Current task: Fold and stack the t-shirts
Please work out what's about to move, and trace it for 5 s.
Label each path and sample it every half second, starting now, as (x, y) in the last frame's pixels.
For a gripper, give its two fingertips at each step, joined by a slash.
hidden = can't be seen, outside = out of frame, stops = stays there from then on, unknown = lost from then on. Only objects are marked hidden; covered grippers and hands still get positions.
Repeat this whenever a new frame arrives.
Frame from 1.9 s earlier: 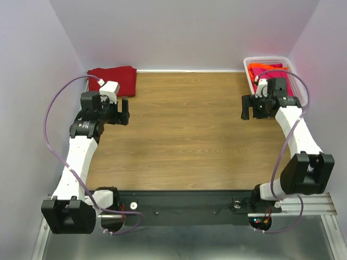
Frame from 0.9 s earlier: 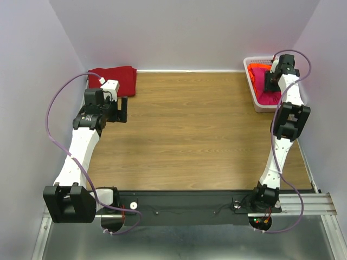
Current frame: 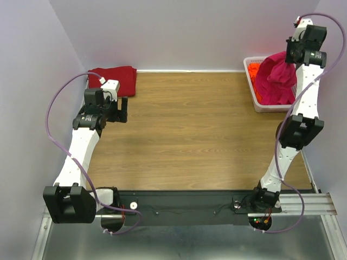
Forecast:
pink t-shirt: (276, 79) (266, 45) (218, 91) (197, 120) (198, 122) (198, 122) (198, 121) (198, 120) (194, 116) (192, 102) (190, 113)
left gripper: (124, 97)/(113, 97) (120, 88)/(108, 88) (125, 93)/(113, 92) (151, 117)/(141, 112) (170, 136)/(161, 130) (173, 141)/(166, 137) (169, 139)/(162, 133) (177, 141)/(171, 137) (141, 124)/(139, 122) (123, 103)/(121, 101) (127, 112)/(125, 110)
right gripper: (288, 53)/(290, 54) (287, 5)/(289, 5) (245, 57)/(247, 58) (230, 100)/(235, 108) (232, 116)/(238, 128) (233, 121)/(237, 130) (235, 117)/(236, 120) (238, 113)/(239, 116) (243, 91)/(245, 93) (255, 67)/(257, 69) (248, 88)/(250, 90)

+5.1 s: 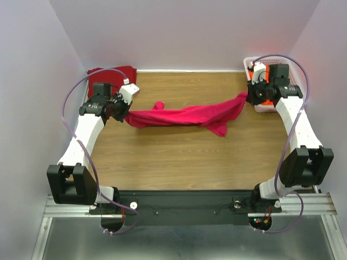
pink t-shirt: (189, 116) (189, 116) (186, 114) (186, 114) (186, 115) (186, 117) (185, 122) stops
left gripper: (127, 114)/(126, 113) (129, 113)/(127, 111) (129, 107)/(126, 106) (129, 107)/(127, 106) (129, 108)/(127, 107) (128, 115)/(126, 115) (128, 132)/(126, 130) (132, 125)/(128, 126) (135, 118)/(127, 127) (136, 120)/(128, 129) (136, 121)/(128, 130)
right gripper: (247, 94)/(248, 95) (241, 89)/(242, 92) (236, 76)/(236, 90) (232, 98)/(229, 114) (231, 106)/(228, 119) (236, 110)/(235, 112) (239, 118)/(237, 123) (234, 106)/(231, 123) (237, 115)/(235, 132) (237, 123)/(235, 132) (236, 122)/(235, 125)

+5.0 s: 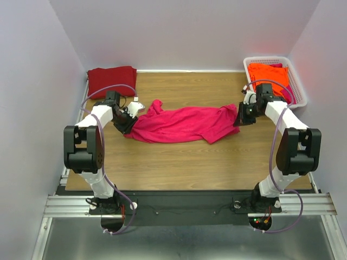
pink t-shirt: (184, 124) (184, 123) (183, 119) (179, 96) (192, 81) (202, 116) (202, 102) (195, 45) (183, 82) (186, 101) (182, 127)
left gripper: (136, 121)/(128, 131) (130, 124)/(128, 126) (123, 111)/(121, 109) (114, 78)/(113, 77) (98, 68)/(96, 67) (92, 82)/(90, 81) (97, 68)/(95, 67) (110, 28)/(108, 27) (127, 97)/(125, 96) (126, 118)/(125, 117) (130, 157)/(124, 148)
right gripper: (236, 122)/(235, 125) (237, 120)/(236, 123) (242, 101)/(241, 103) (260, 61)/(260, 63) (311, 37)/(312, 40) (328, 28)/(329, 31) (322, 17)/(323, 19) (295, 2)/(296, 4) (255, 88)/(256, 90) (257, 116)/(257, 118) (245, 139)/(252, 156)

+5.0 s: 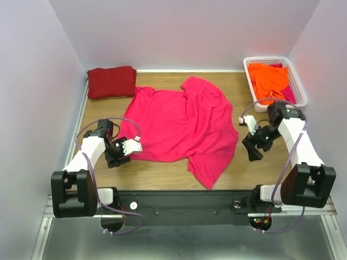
pink t-shirt: (182, 128) (182, 128) (183, 130) (184, 135) (185, 139) (185, 147) (185, 147) (185, 147) (185, 147) (186, 140) (186, 137)
left gripper: (130, 159)/(124, 149) (135, 118)/(128, 128) (133, 134)/(124, 144) (131, 136)/(123, 145) (129, 138)/(121, 147) (129, 140)/(119, 152) (127, 94)/(124, 108) (133, 101)/(130, 113) (132, 111)/(129, 113) (129, 102)/(127, 103) (128, 100)/(126, 101)
right gripper: (244, 141)/(252, 158) (218, 111)/(222, 128) (220, 127)/(228, 145) (218, 121)/(226, 138) (217, 115)/(224, 131) (218, 119)/(225, 136) (219, 75)/(220, 91) (216, 85)/(214, 100) (216, 98)/(215, 101) (219, 85)/(219, 88) (219, 82)/(219, 84)

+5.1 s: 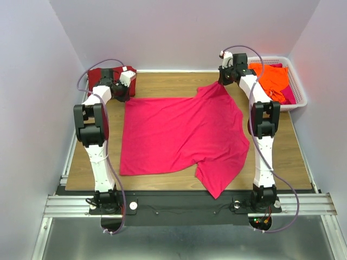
pink t-shirt: (186, 136) (186, 137) (186, 145) stops
left gripper: (128, 100)/(126, 101) (124, 103)/(122, 104) (123, 118)/(121, 120) (128, 121)/(120, 130) (140, 104)/(134, 115) (190, 101)/(185, 113) (206, 108)/(203, 118) (203, 123)/(200, 125) (204, 138)/(197, 143) (220, 113)/(215, 120) (221, 118)/(217, 127)
right gripper: (219, 81)/(220, 83) (222, 84)/(223, 86) (226, 108)/(226, 111) (227, 105)/(227, 120) (226, 92)/(227, 108) (230, 92)/(230, 107) (230, 90)/(229, 105) (229, 94)/(230, 109) stops

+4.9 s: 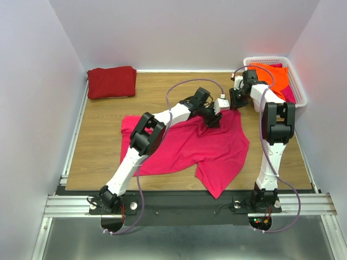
pink t-shirt: (186, 146) (186, 146) (186, 146) (186, 146) (186, 146) (186, 144) (184, 134) stops
left gripper: (221, 117)/(217, 127) (220, 127)/(217, 130) (221, 137)/(216, 144) (161, 101)/(158, 113) (128, 104)/(125, 117) (125, 107)/(123, 119) (120, 105)/(118, 110) (121, 99)/(120, 109) (120, 95)/(119, 109) (119, 98)/(119, 112) (124, 97)/(124, 111)
right gripper: (230, 94)/(232, 109) (230, 93)/(232, 108) (230, 93)/(232, 108) (231, 93)/(231, 108) (230, 99)/(231, 114) (229, 97)/(231, 113) (227, 91)/(229, 105) (220, 95)/(222, 111) (217, 104)/(220, 120) (220, 121)/(222, 126) (222, 123)/(223, 128)

